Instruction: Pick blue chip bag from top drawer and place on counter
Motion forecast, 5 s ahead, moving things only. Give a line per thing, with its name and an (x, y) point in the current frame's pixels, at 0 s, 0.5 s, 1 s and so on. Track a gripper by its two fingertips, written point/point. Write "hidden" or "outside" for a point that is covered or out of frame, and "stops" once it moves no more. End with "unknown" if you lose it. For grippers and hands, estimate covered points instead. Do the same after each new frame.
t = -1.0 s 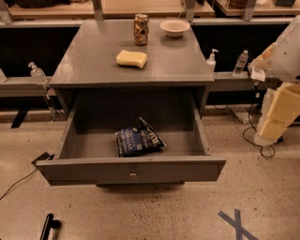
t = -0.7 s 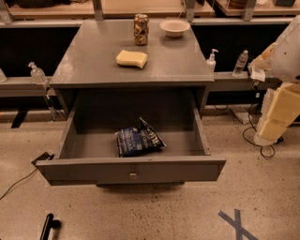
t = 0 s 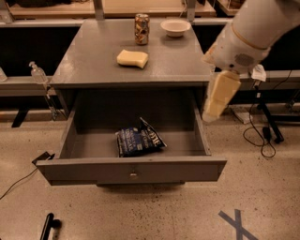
blue chip bag: (139, 140) (139, 140) (139, 140) (139, 140) (139, 140) (139, 140) (137, 139) (131, 136) (120, 133) (113, 129) (110, 123)
robot gripper: (209, 119)/(210, 96) (163, 113)/(164, 92) (150, 123)/(151, 103) (146, 134)/(147, 113) (143, 142)/(143, 120) (139, 146)/(140, 127) (137, 143)/(138, 131) (132, 140)/(132, 129) (122, 137)/(121, 125) (117, 132)/(114, 119) (115, 126)/(112, 113)

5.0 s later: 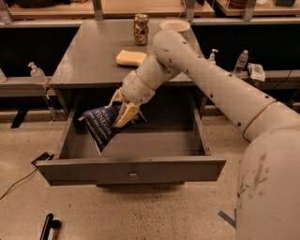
blue chip bag: (110, 123) (114, 106) (118, 88) (125, 73) (137, 64) (148, 54) (161, 46) (175, 37) (181, 34) (177, 47) (177, 54)
robot gripper: (115, 126)/(112, 113) (119, 110)/(115, 96) (123, 94)/(118, 80) (129, 80)/(125, 66) (140, 71)/(137, 57) (151, 62)/(149, 47) (163, 54)/(162, 39) (176, 45)/(175, 32) (182, 42)/(182, 30) (175, 56)/(177, 36) (172, 66)/(182, 25)

